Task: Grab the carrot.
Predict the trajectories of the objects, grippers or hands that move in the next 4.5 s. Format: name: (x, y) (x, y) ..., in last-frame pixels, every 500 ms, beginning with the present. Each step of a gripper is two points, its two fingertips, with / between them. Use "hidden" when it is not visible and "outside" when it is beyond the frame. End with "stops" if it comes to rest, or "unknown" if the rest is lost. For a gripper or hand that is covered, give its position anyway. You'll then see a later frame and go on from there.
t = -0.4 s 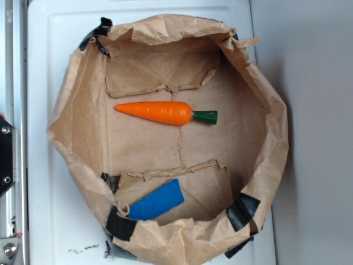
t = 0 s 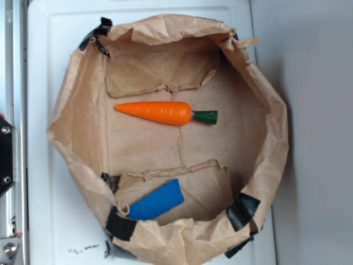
orange toy carrot: (166, 113) (166, 113) (166, 113) (166, 113) (166, 113) (166, 113) (166, 113) (166, 111) (165, 103) (146, 104)
black robot gripper: outside outside outside (108, 94)/(105, 155) (108, 94)/(105, 155) (132, 92)/(129, 151) (159, 91)/(156, 140) (171, 90)/(169, 126) (174, 91)/(176, 114) (155, 90)/(158, 115)

